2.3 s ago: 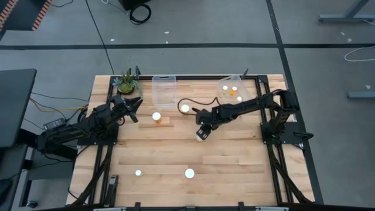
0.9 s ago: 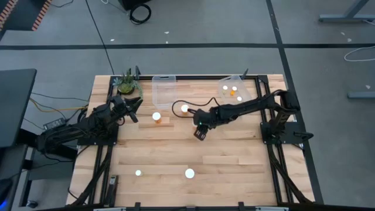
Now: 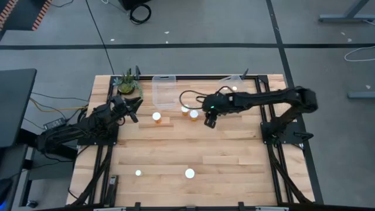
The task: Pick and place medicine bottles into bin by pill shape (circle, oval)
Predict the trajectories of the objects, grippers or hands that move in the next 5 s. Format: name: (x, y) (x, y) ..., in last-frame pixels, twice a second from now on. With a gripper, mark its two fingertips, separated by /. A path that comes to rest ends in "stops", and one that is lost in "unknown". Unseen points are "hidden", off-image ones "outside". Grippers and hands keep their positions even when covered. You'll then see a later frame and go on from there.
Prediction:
robot's left gripper: (141, 98)/(143, 100) (141, 98)/(143, 100) (141, 98)/(143, 100) (141, 97)/(143, 99) (149, 98)/(151, 100) (153, 104)/(156, 107) (152, 113)/(157, 120) (150, 116)/(156, 124) (154, 118)/(160, 125) (155, 117)/(161, 124) (156, 117)/(161, 122)
robot's right gripper: (205, 114)/(207, 108) (210, 101)/(212, 95) (219, 102)/(219, 95) (236, 100)/(237, 92) (237, 99)/(239, 91) (237, 97)/(238, 89) (236, 91)/(237, 84) stops

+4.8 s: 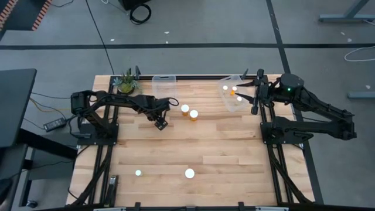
robot's left gripper: (155, 117)/(161, 123) (159, 115)/(164, 120) (169, 104)/(173, 109) (168, 91)/(173, 95) (167, 83)/(172, 86) (167, 83)/(172, 87) (166, 83)/(172, 88) (167, 80)/(174, 86) (179, 83)/(183, 91) (180, 99)/(181, 109) (180, 104)/(181, 115)

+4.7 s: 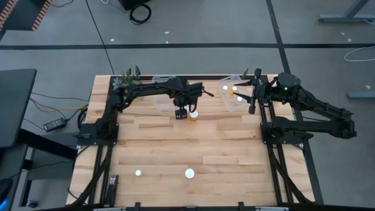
robot's left gripper: (181, 102)/(181, 112) (182, 105)/(182, 115) (184, 105)/(185, 114) (185, 106)/(185, 113) (187, 94)/(188, 101) (176, 82)/(178, 89) (169, 79)/(172, 85) (161, 85)/(164, 91) (165, 95)/(169, 100) (161, 90)/(166, 95) (159, 86)/(165, 91)

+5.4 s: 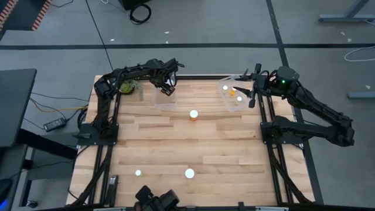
robot's left gripper: (158, 85)/(164, 90) (158, 81)/(164, 87) (167, 77)/(173, 84) (180, 92)/(185, 99) (191, 103)/(195, 113) (192, 107)/(195, 119) (193, 109)/(195, 121) (194, 112)/(195, 120) (191, 109)/(192, 116) (183, 100)/(184, 108) (176, 91)/(178, 98)

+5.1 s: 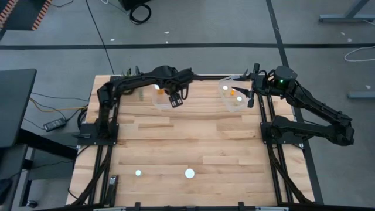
robot's left gripper: (172, 90)/(175, 97) (163, 95)/(166, 101) (159, 96)/(163, 102) (159, 97)/(164, 103) (162, 93)/(167, 101) (176, 92)/(180, 100) (182, 112)/(186, 120) (184, 134)/(187, 143) (191, 152)/(193, 161) (198, 162)/(200, 173) (198, 168)/(197, 179)

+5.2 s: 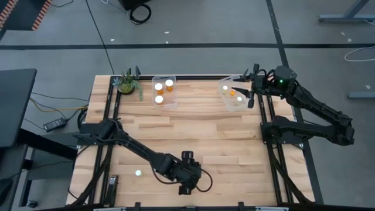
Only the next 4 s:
robot's left gripper: (196, 167)/(195, 179) (193, 167)/(192, 179) (192, 168)/(191, 177) (194, 166)/(193, 175) (194, 159)/(193, 168) (188, 138)/(188, 147) (180, 116)/(180, 125) (175, 102)/(176, 110) (172, 98)/(174, 106)

